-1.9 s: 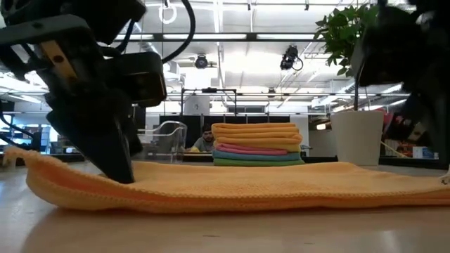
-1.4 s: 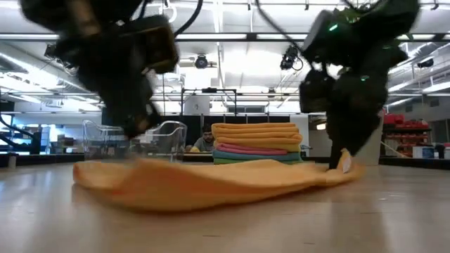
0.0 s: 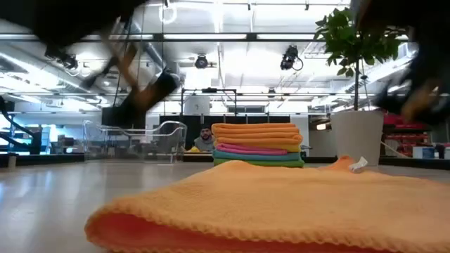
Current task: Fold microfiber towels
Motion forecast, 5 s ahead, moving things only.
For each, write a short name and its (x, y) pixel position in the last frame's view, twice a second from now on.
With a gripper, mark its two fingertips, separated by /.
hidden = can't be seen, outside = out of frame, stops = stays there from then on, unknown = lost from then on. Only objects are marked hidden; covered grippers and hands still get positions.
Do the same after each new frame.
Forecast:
orange microfiber towel: (299, 202) (299, 202) (299, 202) (301, 201) (309, 194) (307, 165) (304, 136) (304, 126) (318, 174) (332, 181) (331, 178)
robot's left gripper: outside (142, 56)/(98, 39) (158, 140)/outside (159, 225)/outside (189, 223)/(150, 240) (99, 202)/(93, 200) (154, 81)/(153, 79) outside (240, 106)/(241, 104) (234, 135)/(235, 133) (230, 151)/(232, 147)
robot's right gripper: outside outside outside outside outside outside outside outside (444, 110)/(443, 110) (386, 160)/(386, 160) (383, 171)/(383, 172)

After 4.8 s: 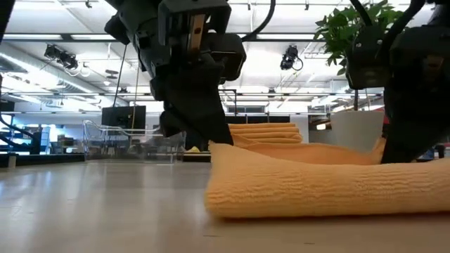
orange microfiber towel: (334, 180) (326, 176) (328, 171) (332, 165) (337, 159) (332, 164) (325, 171) (323, 172) (322, 173) (315, 176) (316, 176)
robot's left gripper: (225, 151)/(227, 147) (235, 146)/(239, 140) (233, 132)/(238, 123) (243, 164)/(243, 164) (238, 179)/(238, 179) (237, 180)/(237, 179) (233, 135)/(234, 134) (238, 147)/(238, 146) (224, 157)/(224, 156) (212, 133)/(212, 131) (217, 120)/(198, 109)
robot's right gripper: (388, 173)/(388, 173) (382, 168)/(382, 168) (373, 152)/(373, 152) (371, 150)/(371, 150) (357, 129)/(358, 130) (353, 146)/(353, 146) (355, 157)/(356, 158) (341, 108)/(350, 118) (356, 166)/(356, 166) (337, 142)/(337, 142) (444, 94)/(403, 112)

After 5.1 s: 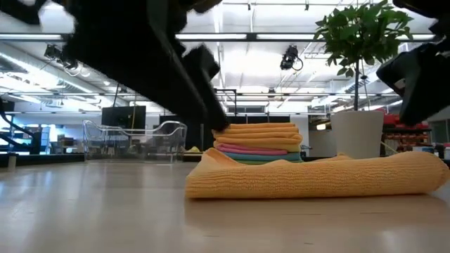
orange microfiber towel: (316, 176) (316, 177) (316, 179) (314, 179) (281, 115) (251, 75) (252, 95) (253, 115) (254, 123) stops
robot's left gripper: (222, 127)/(199, 118) (212, 185)/(191, 190) (206, 203)/(186, 208) (190, 213)/(188, 214) (212, 66)/(212, 65) (223, 52)/(223, 51) (225, 114)/(225, 114) (220, 126)/(220, 126) (218, 119)/(219, 120) (222, 119)/(224, 117) (219, 90)/(220, 88)
robot's right gripper: outside/(407, 123) outside/(397, 170) (445, 204)/(405, 194) (427, 200)/(425, 200) (353, 69)/(353, 70) (280, 51)/(280, 52) (284, 115)/(284, 115) (287, 123)/(287, 123) (288, 118)/(291, 121) (286, 116)/(288, 116) (284, 98)/(284, 98)

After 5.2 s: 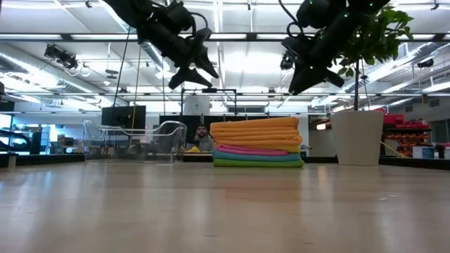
robot's left gripper: (214, 84)/(220, 76) (206, 112)/(226, 95) (212, 136)/(232, 124) (209, 140)/(229, 130) (217, 109)/(235, 103) (218, 114)/(234, 108) (242, 124)/(250, 122) (258, 136)/(259, 137) (257, 138)/(257, 138) (253, 145)/(253, 145) (248, 144)/(248, 144)
robot's right gripper: (289, 92)/(293, 94) (294, 109)/(311, 124) (296, 119)/(314, 137) (294, 127)/(314, 144) (293, 126)/(312, 144) (293, 120)/(311, 138) (294, 92)/(309, 109) (294, 92)/(305, 106) (293, 90)/(303, 103) (292, 88)/(302, 102) (303, 116)/(312, 123)

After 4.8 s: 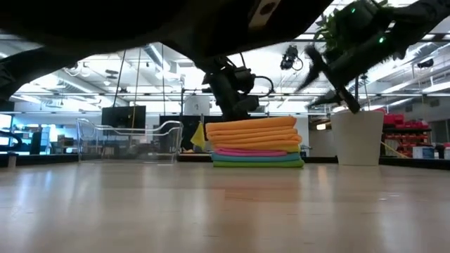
orange microfiber towel: (250, 123) (247, 123) (245, 122) (250, 113) (259, 105) (259, 105) (259, 105) (259, 105) (259, 105) (258, 105) (257, 108)
stack of folded colorful towels: (255, 148) (252, 148) (249, 148) (256, 147) (266, 146) stops
robot's left gripper: (249, 143)/(249, 142) (247, 144)/(247, 144) (237, 145)/(237, 145) (238, 144)/(238, 144) (246, 115)/(246, 114) (196, 62)/(204, 50) (179, 62)/(194, 35) (161, 125)/(182, 101) (183, 134)/(204, 107) (183, 123)/(203, 97) (180, 146)/(204, 125)
robot's right gripper: (293, 93)/(304, 106) (296, 137)/(298, 139) (279, 156)/(282, 157) (293, 152)/(296, 154) (319, 146)/(322, 148) (316, 97)/(319, 101) (316, 77)/(332, 98) (320, 98)/(349, 124) (323, 103)/(352, 128) stops

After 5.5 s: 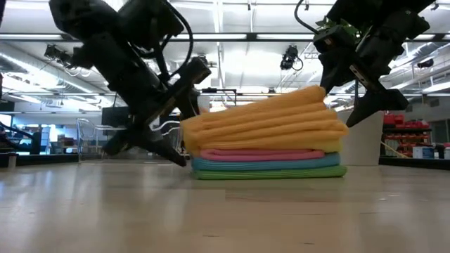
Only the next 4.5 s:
orange microfiber towel: (255, 111) (257, 111) (259, 117) (258, 119) (261, 119) (257, 103) (228, 74) (186, 54) (147, 71) (137, 94)
stack of folded colorful towels: (266, 148) (269, 148) (270, 150) (271, 151) (275, 151) (265, 139) (231, 110) (187, 84) (145, 97) (134, 117)
robot's left gripper: (183, 165)/(208, 144) (188, 176)/(214, 154) (189, 177)/(215, 154) (194, 189)/(220, 166) (205, 187)/(224, 169) (220, 162)/(226, 156) (211, 93)/(215, 88) (167, 82)/(170, 79) (127, 98)/(131, 96) (113, 114)/(117, 113)
robot's right gripper: (321, 99)/(349, 126) (315, 93)/(343, 123) (302, 139)/(334, 160) (288, 157)/(319, 179) (289, 158)/(310, 175) (288, 150)/(292, 155) (248, 86)/(251, 90) (198, 72)/(201, 76) (156, 81)/(159, 85) (150, 103)/(153, 107)

